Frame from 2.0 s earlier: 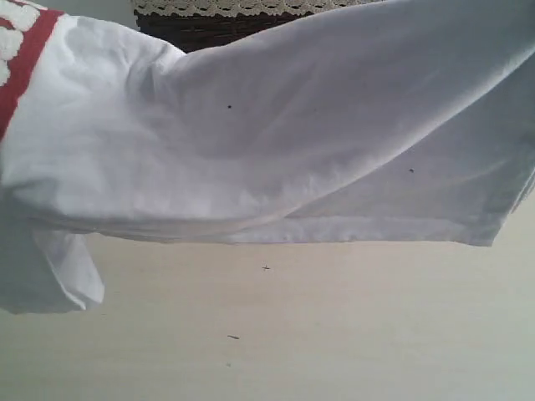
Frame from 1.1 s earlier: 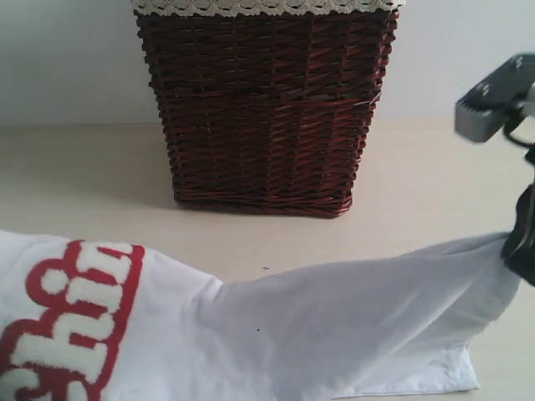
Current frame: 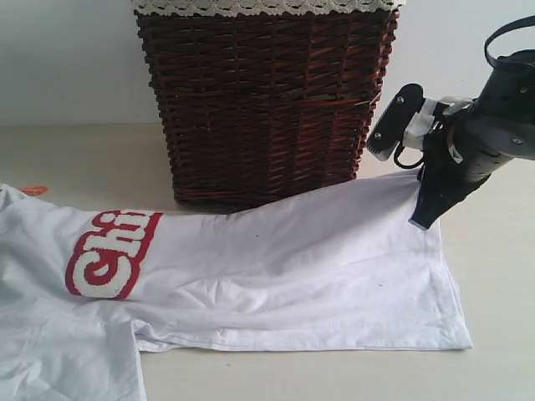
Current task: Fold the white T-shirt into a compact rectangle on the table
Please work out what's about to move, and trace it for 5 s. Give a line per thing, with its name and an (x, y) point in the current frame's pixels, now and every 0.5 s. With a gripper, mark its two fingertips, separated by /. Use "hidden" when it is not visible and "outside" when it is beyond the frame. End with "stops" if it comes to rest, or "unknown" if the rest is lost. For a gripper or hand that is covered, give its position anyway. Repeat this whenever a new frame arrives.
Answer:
white T-shirt with red lettering: (213, 284) (213, 286) (213, 286) (213, 286) (213, 286) (227, 307) (222, 312) (222, 312) (222, 309) (222, 307) (227, 302)
robot's left gripper: outside outside (33, 208)/(34, 208) (69, 292)/(70, 292) (82, 356)/(82, 356) outside (71, 334)/(72, 334) (15, 294)/(16, 294) (25, 236)/(26, 236) (92, 245)/(93, 245) (105, 260)/(106, 260)
robot's right gripper: (430, 186)/(441, 170) (432, 171)/(469, 138) (447, 181)/(447, 181) (400, 245)/(401, 245) (397, 290)/(397, 289) (408, 315)/(408, 315) (412, 294)/(413, 294) (372, 256)/(372, 256) (404, 256)/(404, 255) (344, 240)/(345, 240) (385, 249)/(386, 248)

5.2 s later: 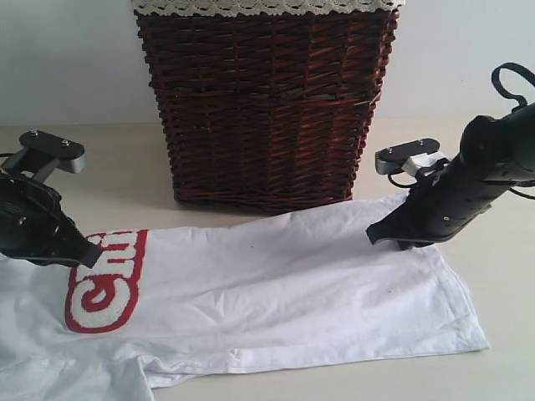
white T-shirt with red lettering: (230, 299) (232, 298) (232, 298) (232, 298) (233, 299) (237, 299) (240, 298) stops
robot's left gripper: (106, 259)/(106, 259) (121, 299)/(121, 300) outside outside outside outside (171, 292)/(169, 299) (166, 235)/(163, 282) (149, 314)/(151, 325) (145, 355)/(145, 356) (206, 298)/(207, 299)

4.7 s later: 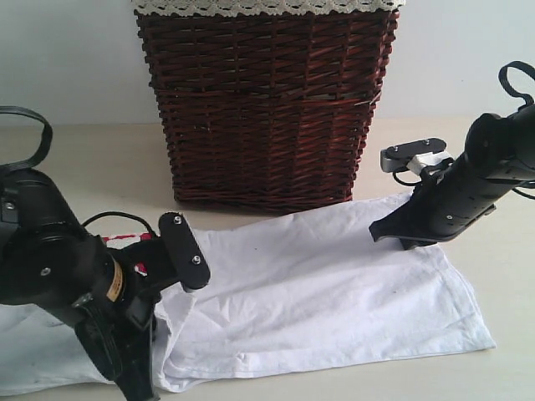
robot's left gripper: (173, 347)/(174, 347) (214, 288)/(214, 289) (147, 231)/(147, 232) (129, 329)/(129, 330) (140, 262)/(140, 262) (172, 258)/(173, 259) (215, 316)/(215, 317) (221, 296)/(221, 297) (141, 321)/(142, 321) (209, 330)/(209, 330) (223, 334)/(223, 334)

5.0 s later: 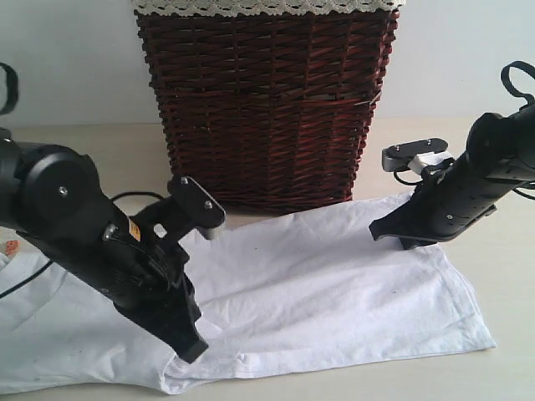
white T-shirt with red lettering: (242, 297) (242, 297) (244, 298) (244, 298) (244, 298) (244, 298) (244, 298) (244, 298) (244, 298) (244, 296) (217, 272)
robot's left gripper: (223, 327)/(223, 327) (167, 340)/(168, 341) (49, 260)/(54, 262) outside outside/(2, 284) outside/(13, 284) outside/(20, 300) outside/(23, 298) (33, 308)/(61, 293) (50, 286)/(56, 282) (57, 185)/(64, 180)
robot's right gripper: (404, 246)/(405, 246) (404, 246)/(405, 246) (400, 236)/(413, 234) (394, 228)/(413, 226) (387, 223)/(406, 222) (402, 193)/(419, 193) (399, 152)/(416, 153) (393, 148)/(410, 149) (392, 150)/(409, 150) (406, 106)/(424, 107) (401, 113)/(419, 114)

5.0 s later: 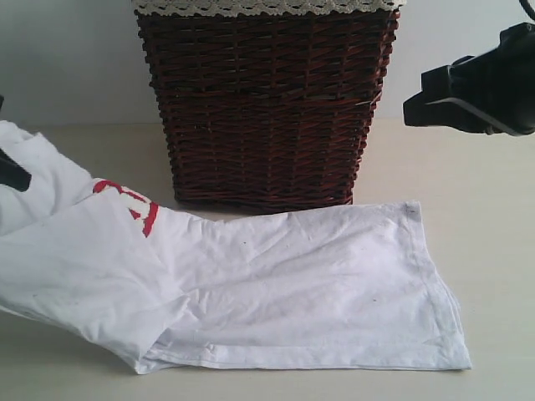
white T-shirt with red lettering: (213, 272) (270, 280) (290, 295) (288, 302) stops
robot's left gripper: (51, 188)/(57, 184) (235, 185)/(244, 181) (270, 206)/(340, 183) (151, 150)/(163, 151) outside outside outside outside outside stops
robot's right gripper: (402, 112)/(419, 112) (394, 132)/(410, 133) (391, 137)/(407, 137) (392, 148)/(408, 147) (393, 148)/(410, 147) (394, 144)/(410, 144) (394, 144)/(411, 143) (395, 144)/(411, 143) (395, 144)/(411, 143) (383, 140)/(399, 142) (403, 333)/(435, 330)

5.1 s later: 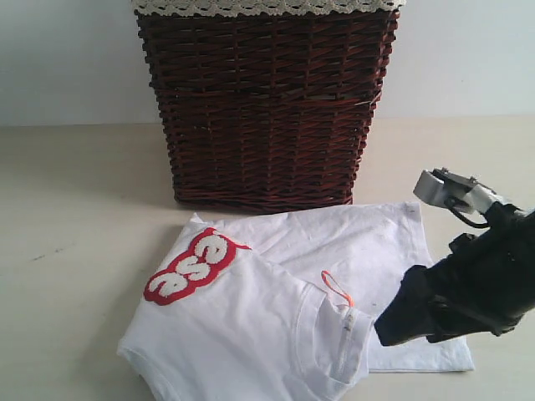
white T-shirt with red lettering: (288, 302) (288, 303) (287, 303) (286, 303) (302, 302) (344, 300) (369, 299) (369, 299) (375, 301) (380, 300) (380, 302)
robot's right gripper: (379, 332)/(423, 331) (343, 294)/(386, 296) (313, 339)/(357, 329) (316, 332)/(318, 332) (356, 221)/(358, 221) (470, 201)/(497, 187) (358, 287)/(387, 275) (317, 341)/(360, 294) (329, 390)/(367, 344) (403, 239)/(408, 230) (395, 324)/(409, 282)

